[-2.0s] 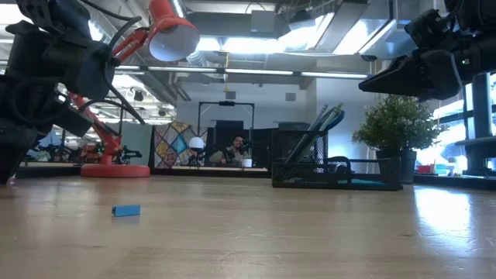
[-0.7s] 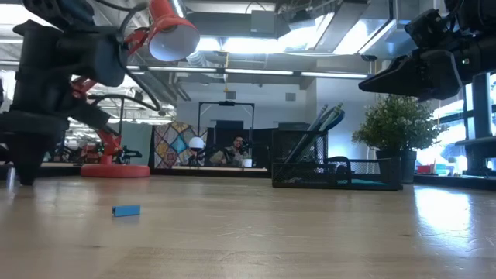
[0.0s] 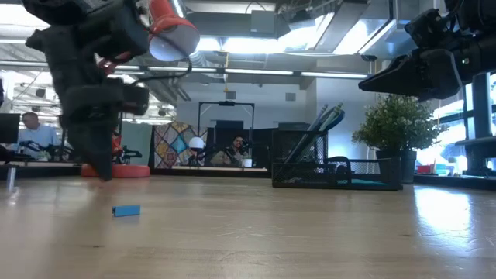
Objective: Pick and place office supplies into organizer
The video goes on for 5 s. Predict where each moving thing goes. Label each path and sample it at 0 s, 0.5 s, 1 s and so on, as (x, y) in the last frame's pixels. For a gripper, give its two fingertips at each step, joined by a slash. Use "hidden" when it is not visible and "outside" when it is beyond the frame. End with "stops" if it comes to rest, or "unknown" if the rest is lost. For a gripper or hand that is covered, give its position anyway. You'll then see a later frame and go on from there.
robot's left gripper: (106, 182)/(109, 181) (192, 174)/(196, 169) (243, 109)/(252, 96) (170, 125)/(183, 122) (129, 155)/(149, 159) (93, 157)/(110, 163) (99, 164)/(120, 167) (106, 165)/(128, 167) (93, 177)/(115, 179) (92, 192)/(114, 194) (95, 192)/(117, 194)

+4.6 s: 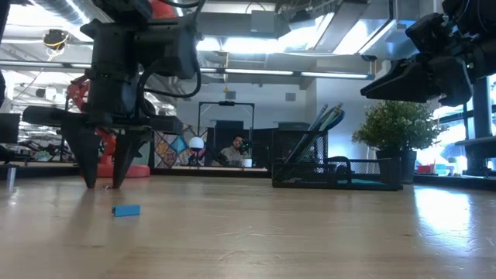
small pink paper clip: (108, 187) (108, 187) (108, 187) (107, 187) hidden hidden hidden (291, 179) stops
robot's left gripper: (93, 192)/(115, 194) (95, 192)/(117, 194) (97, 193)/(115, 194) (103, 192)/(113, 193) (211, 138)/(217, 135) (274, 122)/(279, 120) (292, 153)/(296, 152) (291, 154)/(298, 152) (306, 96)/(310, 89) (293, 56)/(287, 53) (215, 85)/(187, 83)

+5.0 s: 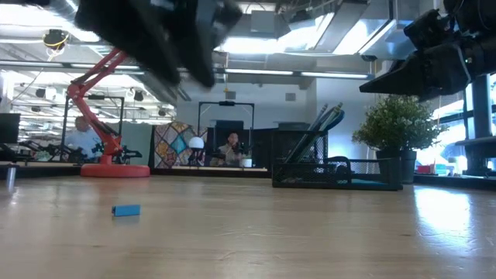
blue staple strip: (126, 210) (126, 210) (126, 210) (126, 210) (126, 210) (152, 197) (196, 176) (239, 155) (290, 134) (302, 150) (305, 164)
robot's left gripper: (215, 85)/(187, 83) (180, 157)/(141, 159) (152, 208)/(112, 216) (140, 220)/(97, 227) (141, 228)/(99, 236) (140, 229)/(114, 234) (138, 229)/(121, 233) (235, 156)/(228, 160) (295, 127)/(298, 128) (300, 148)/(304, 149) (301, 160)/(305, 161)

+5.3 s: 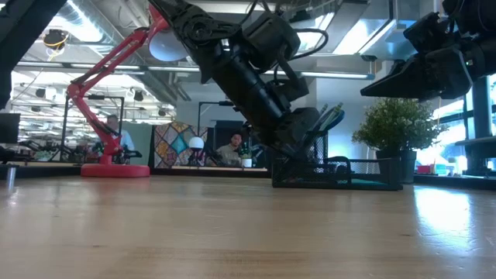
robot's left gripper: (301, 159)/(305, 161) (299, 159)/(307, 161) (270, 108)/(274, 110) (205, 79)/(208, 78) (165, 73)/(167, 71) (139, 77)/(141, 75) (127, 72)/(128, 70) (133, 87)/(134, 85) stops
robot's right gripper: (367, 89)/(363, 89) (367, 89)/(363, 89) (370, 85)/(366, 86) (383, 61)/(379, 62) (387, 58)/(385, 60) (385, 65)/(384, 66) (385, 68)/(384, 70) (386, 70)/(385, 73) (390, 56)/(386, 61) (389, 59)/(385, 63) (389, 55)/(384, 60)

